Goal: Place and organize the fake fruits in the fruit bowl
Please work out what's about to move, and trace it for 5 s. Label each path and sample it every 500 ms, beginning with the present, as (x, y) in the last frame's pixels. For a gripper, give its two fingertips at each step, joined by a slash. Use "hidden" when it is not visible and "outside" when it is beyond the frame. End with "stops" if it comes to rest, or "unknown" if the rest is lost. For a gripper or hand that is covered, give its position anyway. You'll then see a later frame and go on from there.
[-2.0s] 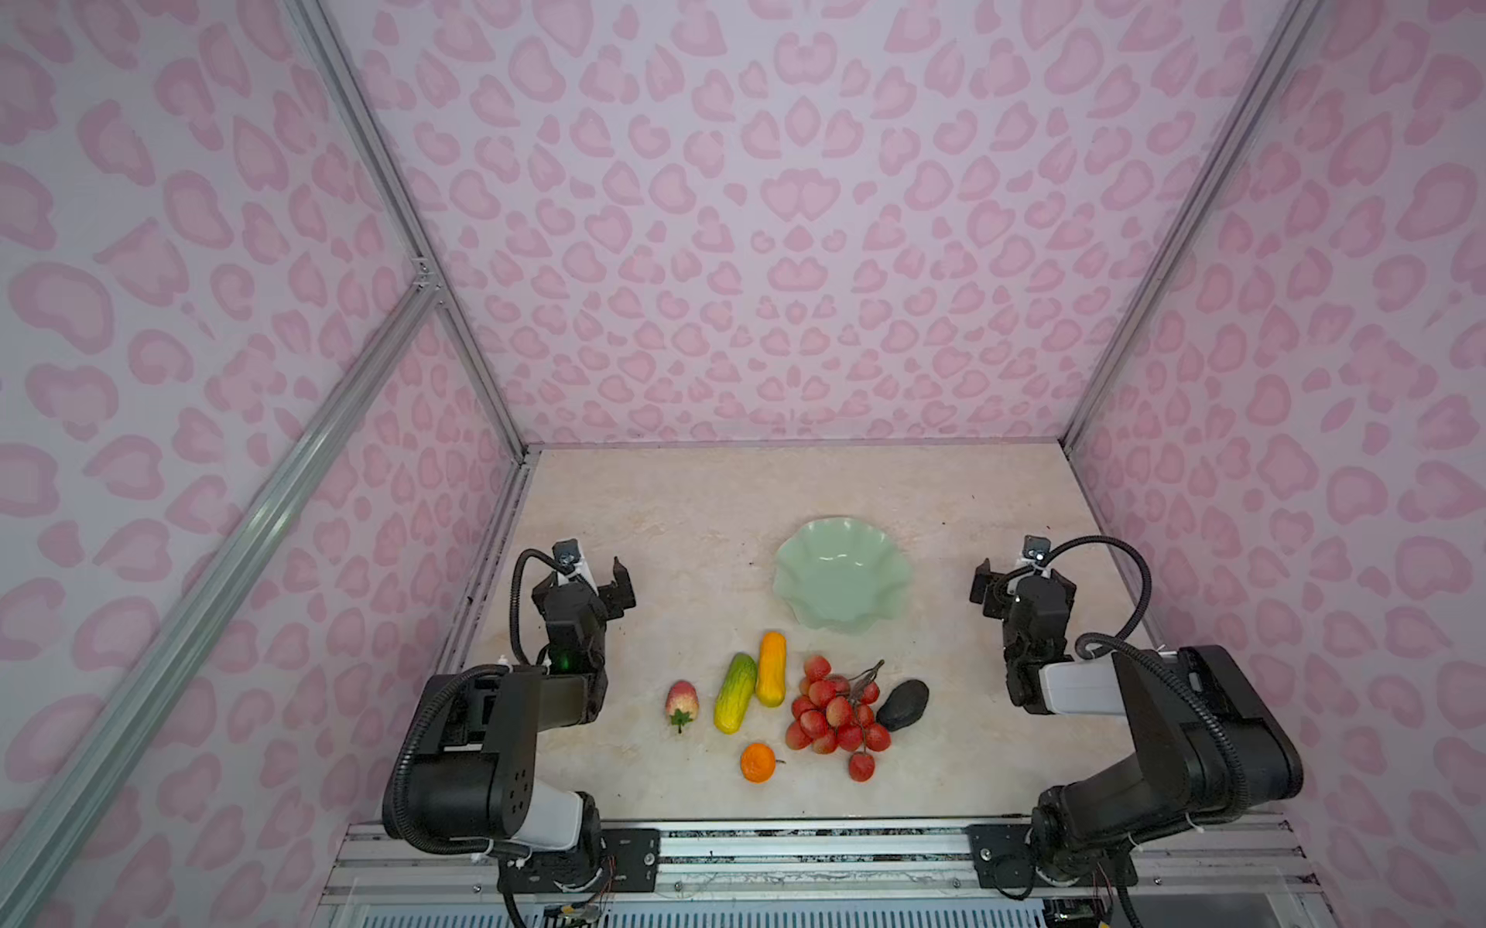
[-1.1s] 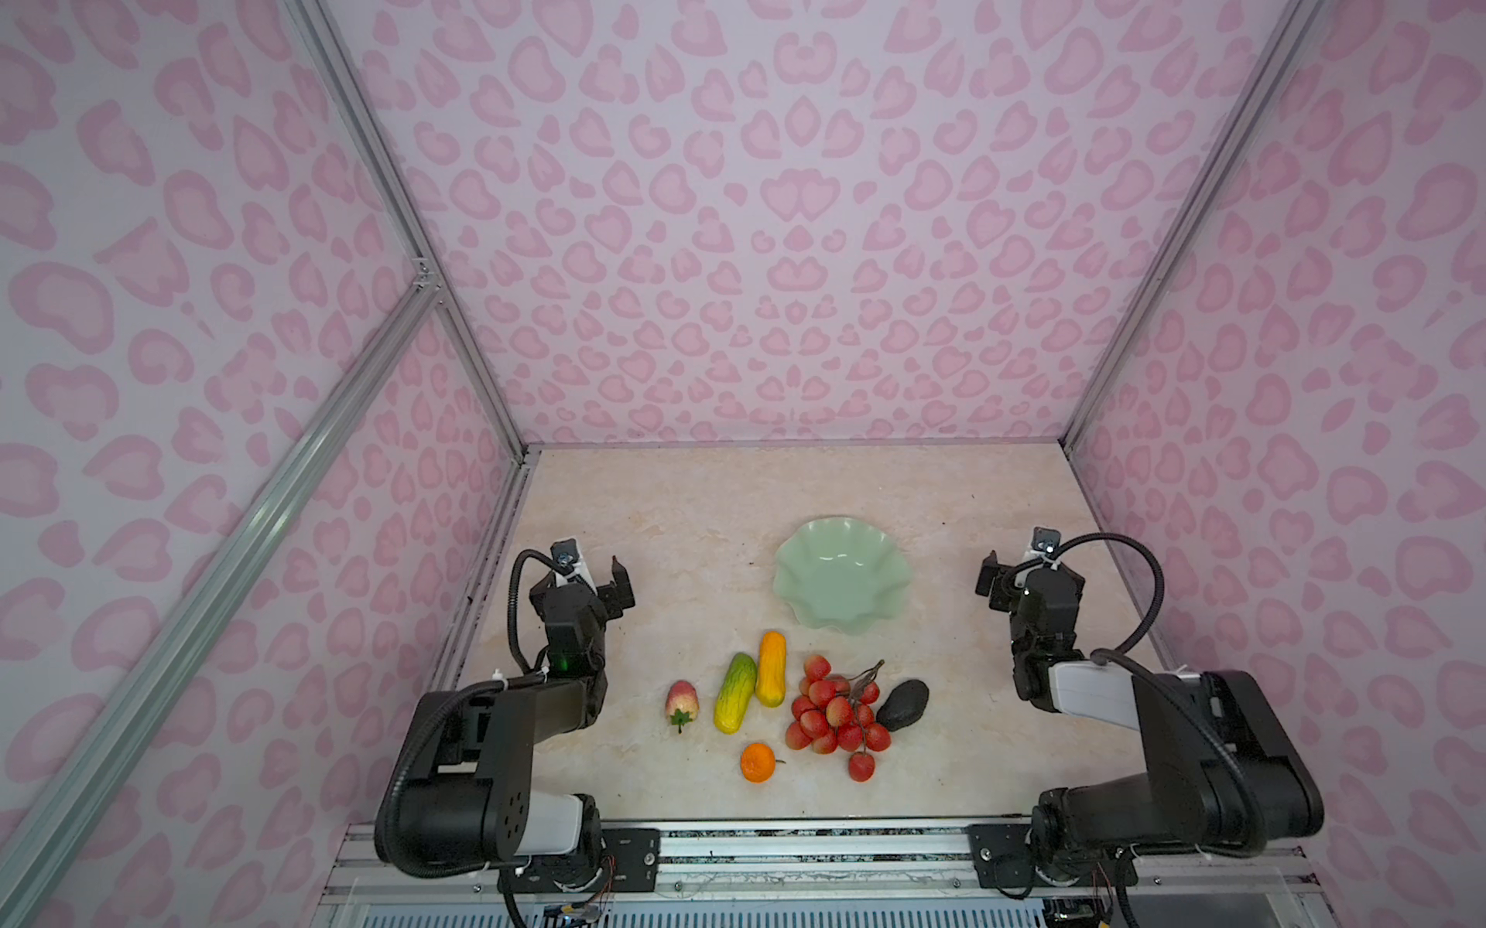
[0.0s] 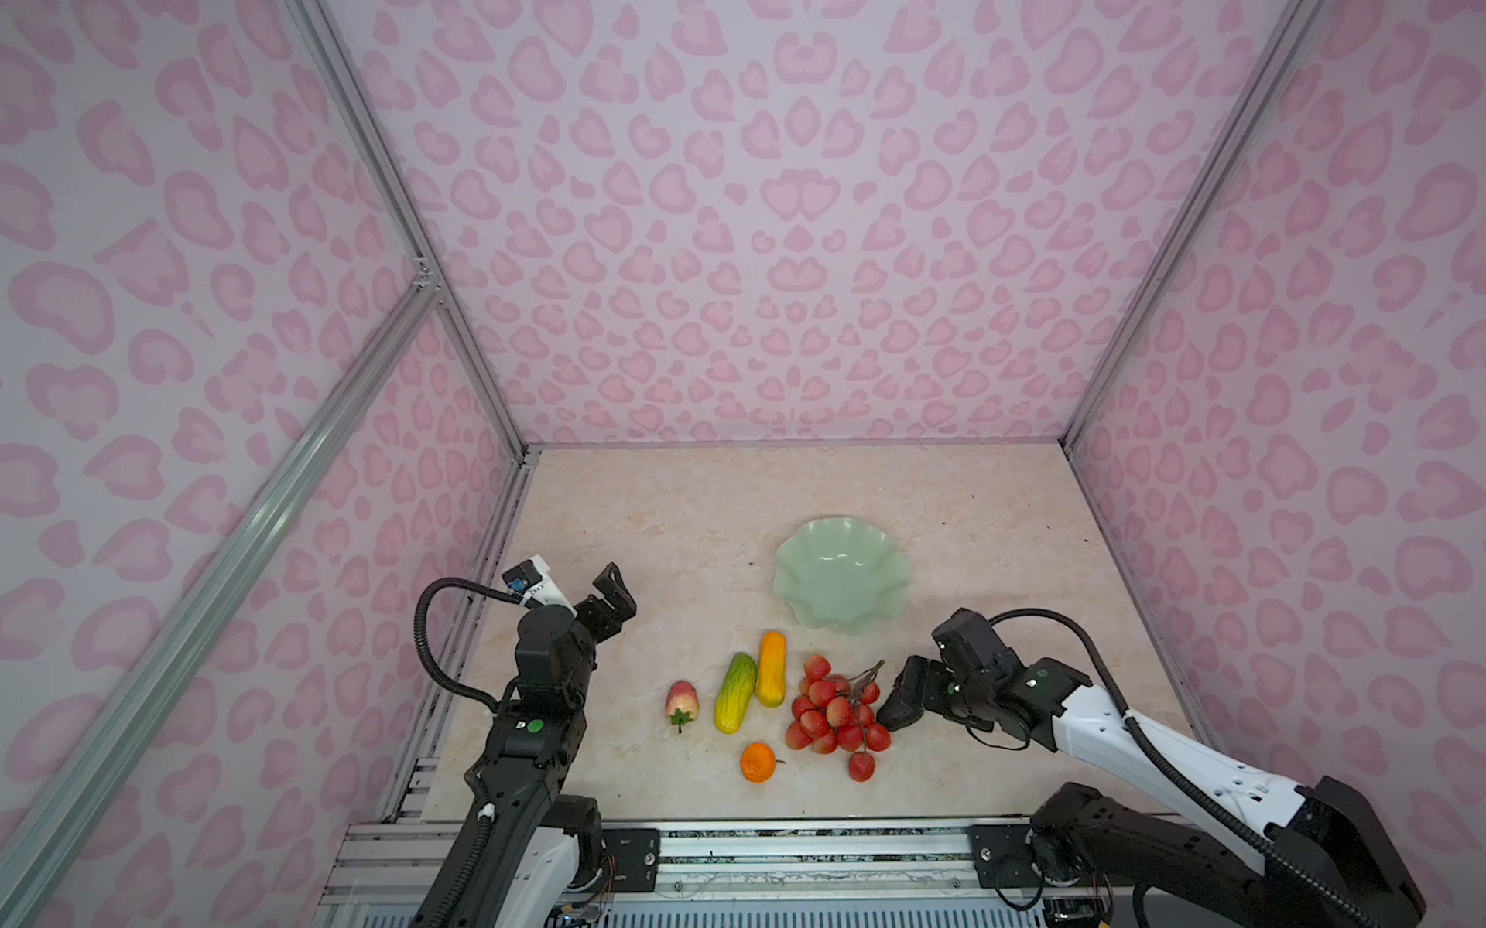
dark avocado: (903, 703) (903, 703) (913, 589) (849, 561) (843, 581) (843, 582) (843, 582) (843, 582) (843, 582) hidden (843, 582)
red and yellow strawberry: (680, 703) (680, 703) (680, 703) (680, 703) (683, 703) (691, 680) (734, 584) (803, 571) (814, 581) stops
robot's left gripper: (561, 595)/(614, 566) (570, 607)/(619, 578) (628, 650)/(667, 631) (644, 693)/(680, 674) (650, 706)/(687, 688) (672, 700)/(695, 692) (730, 582)/(750, 581) (814, 560)/(833, 561) (802, 543)/(835, 545) (672, 541)/(724, 537) (606, 646)/(654, 625)
robot's right gripper: (898, 684)/(949, 701) (892, 680)/(916, 693) (912, 560)/(936, 566) (837, 538)/(857, 537) (823, 556)/(855, 555) (851, 517)/(894, 522) (888, 527)/(932, 538) (909, 547)/(957, 556) (902, 546)/(951, 552) (794, 622)/(835, 609) (753, 656)/(788, 644)

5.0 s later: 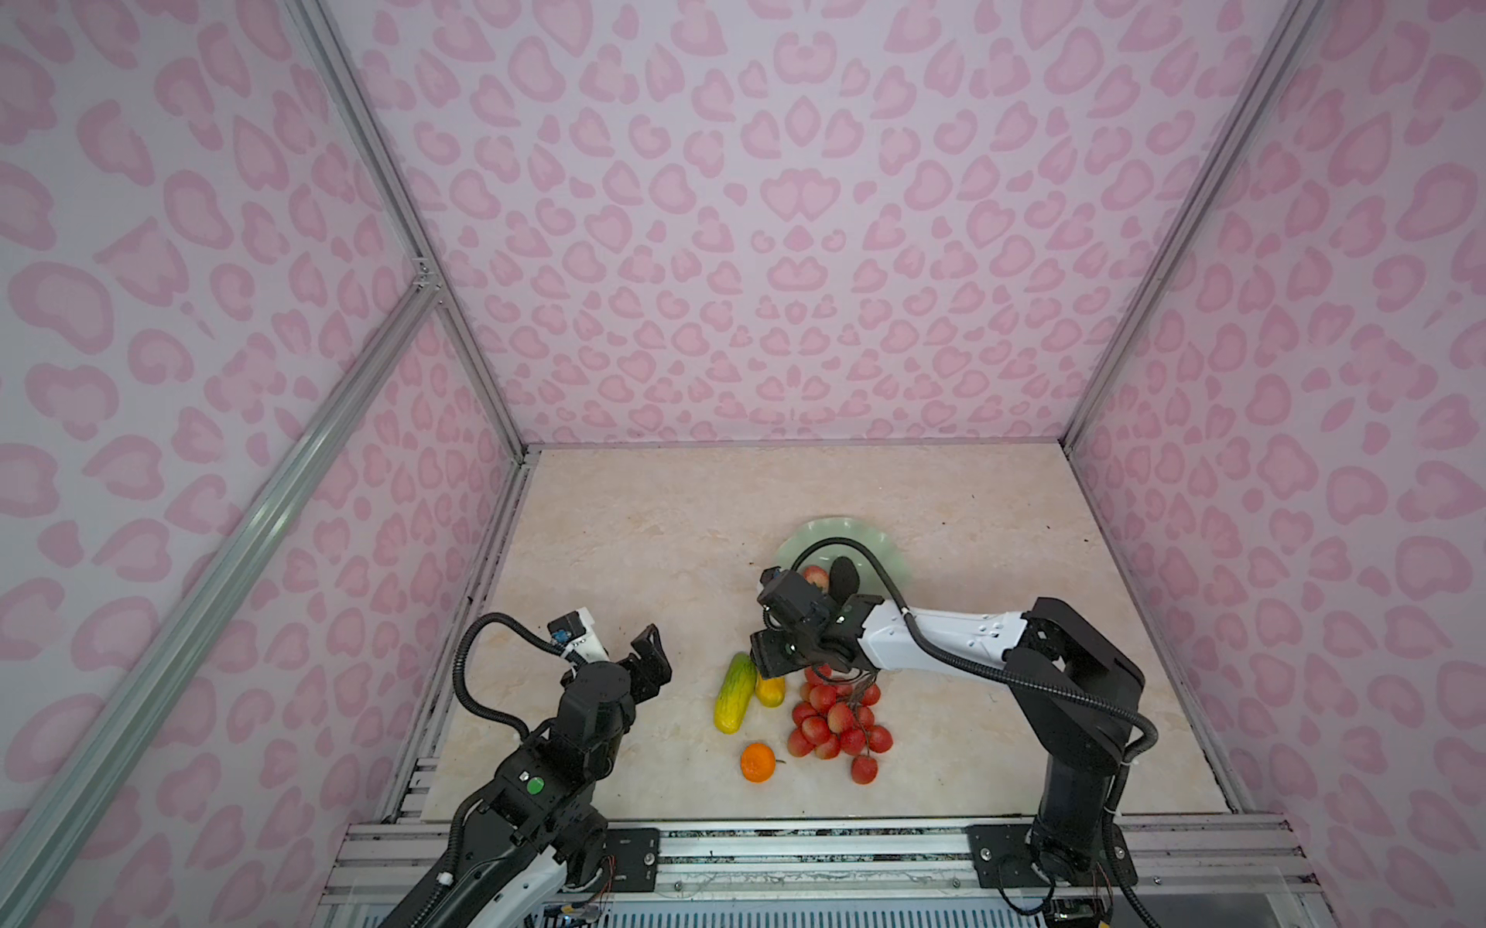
long yellow-orange fruit: (771, 668) (771, 631) (858, 562) (866, 577) (868, 582) (868, 582) (868, 582) hidden (868, 582) (868, 582) hidden
long green-yellow fruit: (734, 694) (734, 694) (734, 694) (744, 678) (784, 610) (818, 565) stops
small orange: (757, 761) (757, 761) (757, 761) (757, 761) (757, 761) (757, 761) (757, 761) (757, 761) (755, 759) (760, 731) (820, 630)
robot's left gripper: (607, 649)/(655, 628) (650, 679)/(692, 663) (690, 686)/(731, 677) (725, 691)/(756, 687) (771, 616)/(790, 617) (820, 551)/(837, 554) (799, 518)/(847, 526) (634, 537)/(696, 524) (586, 602)/(641, 575) (574, 622)/(628, 593) (574, 625)/(628, 596)
robot's right gripper: (753, 656)/(788, 645) (756, 613)/(770, 612) (856, 538)/(870, 541) (855, 548)/(882, 554) (880, 525)/(922, 536) (898, 544)/(946, 553) (886, 557)/(932, 562) (777, 666)/(808, 634) (755, 782)/(767, 738) (750, 719)/(756, 708) (822, 601)/(832, 595)

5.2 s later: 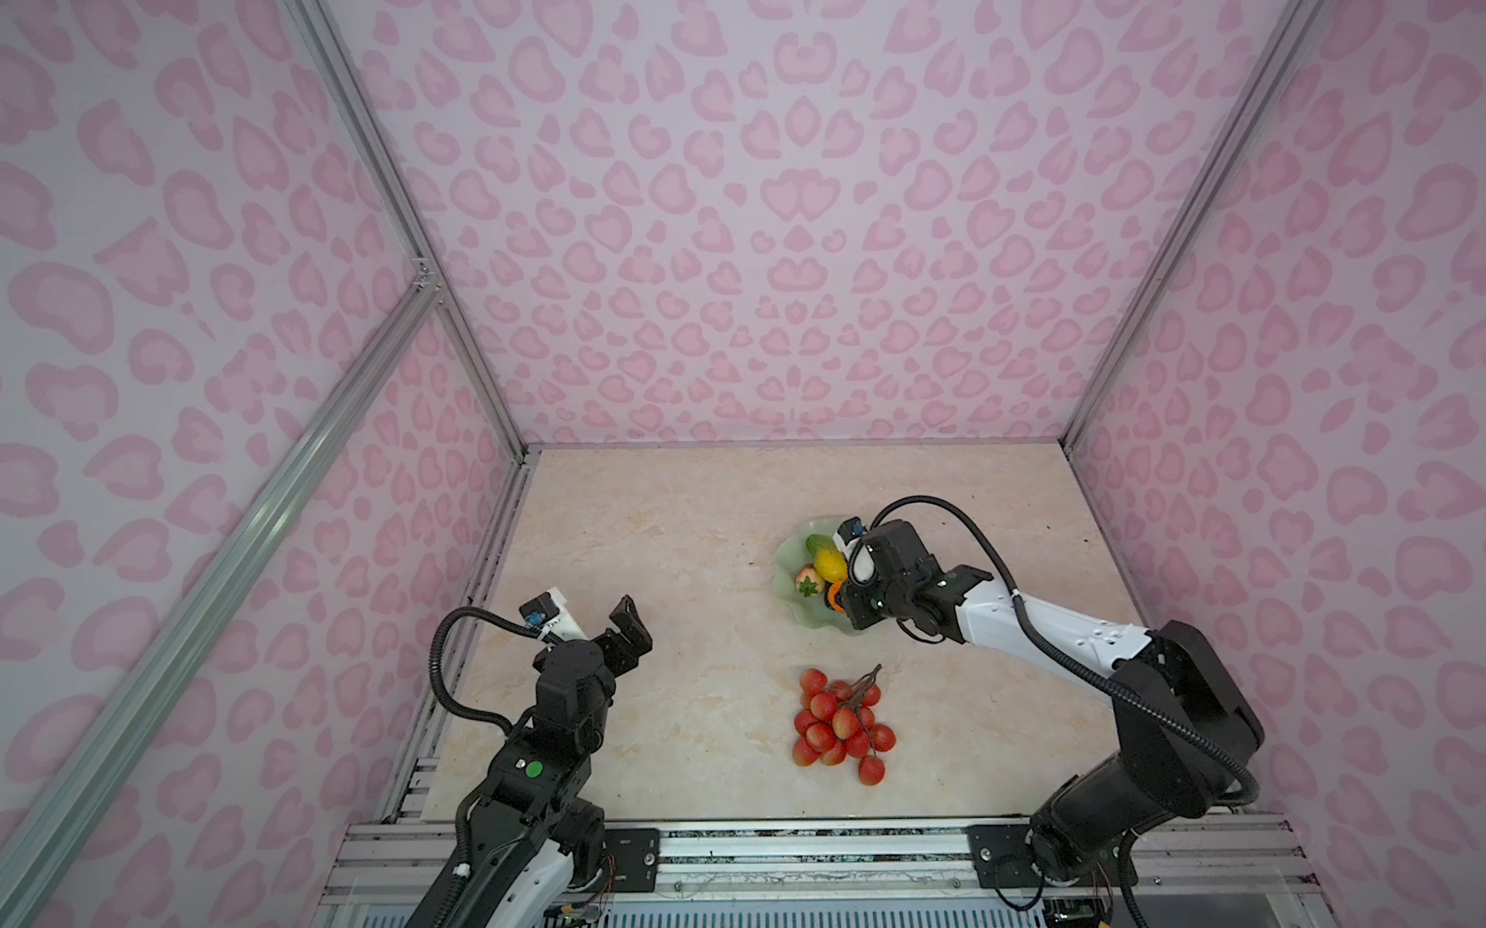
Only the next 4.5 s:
bunch of red lychees: (843, 724) (843, 724) (843, 724) (845, 702) (850, 657) (861, 589) (848, 584) stops
robot's left gripper: (575, 627)/(629, 599) (578, 628)/(632, 600) (585, 633)/(639, 605) (585, 632)/(637, 604) (585, 632)/(637, 605) (585, 625)/(638, 598) (584, 624)/(638, 598) (573, 611)/(632, 588) (552, 599)/(611, 584) (553, 579)/(611, 566)
robot's right gripper: (836, 599)/(848, 594) (842, 591)/(874, 581) (860, 681)/(888, 679) (847, 671)/(854, 670) (878, 595)/(881, 594) (873, 534)/(875, 534) (856, 533)/(863, 534) (880, 500)/(930, 499) (968, 571)/(1031, 574) (992, 566)/(1055, 578)

